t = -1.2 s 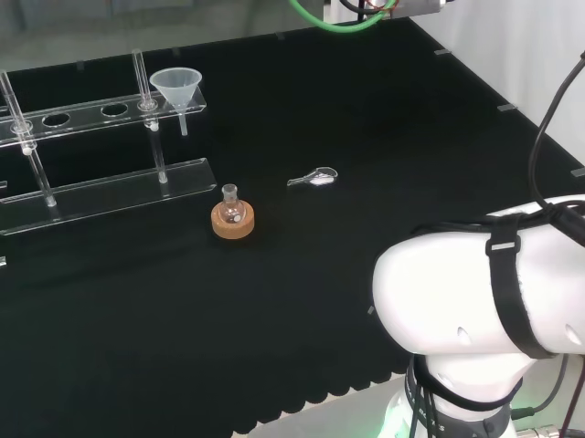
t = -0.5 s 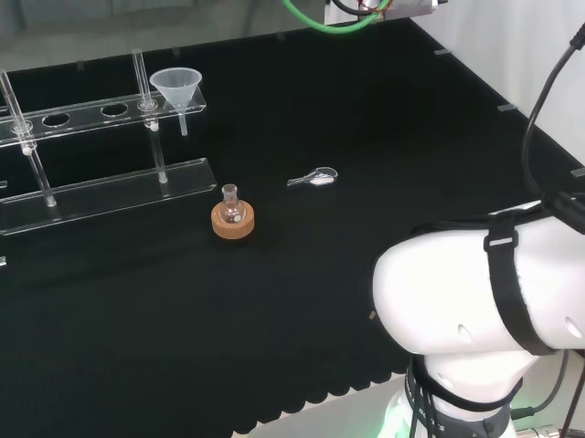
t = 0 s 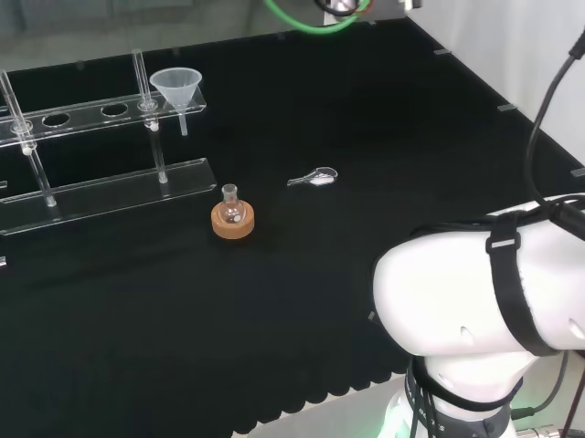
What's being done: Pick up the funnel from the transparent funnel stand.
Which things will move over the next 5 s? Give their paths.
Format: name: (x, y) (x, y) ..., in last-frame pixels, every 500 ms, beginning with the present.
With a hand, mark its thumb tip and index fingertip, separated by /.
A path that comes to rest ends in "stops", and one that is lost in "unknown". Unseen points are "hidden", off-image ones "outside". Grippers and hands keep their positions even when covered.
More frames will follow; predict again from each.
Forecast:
five-fingered robot hand: outside outside outside outside (133, 26)/(192, 8) (119, 35)/(170, 11) (118, 48)/(158, 16) (138, 61)/(167, 30) (143, 75)/(170, 46) (143, 90)/(170, 61) (146, 97)/(173, 67)

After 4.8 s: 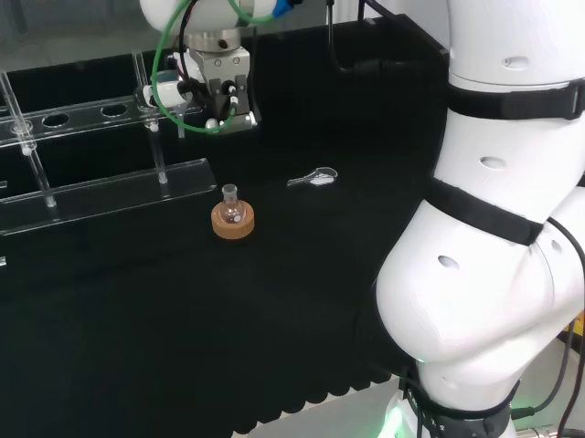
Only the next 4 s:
translucent plastic funnel: (175, 95) (175, 102) (175, 99) (175, 99) (176, 95) (176, 86) (176, 71) (178, 46) (183, 16)
five-fingered robot hand: (144, 93)/(171, 64) (150, 102)/(175, 71) (151, 87)/(187, 72) (151, 95)/(182, 72) (151, 96)/(180, 71) (150, 88)/(184, 67) (147, 76)/(185, 57) (148, 55)/(188, 36) (149, 22)/(192, 6)

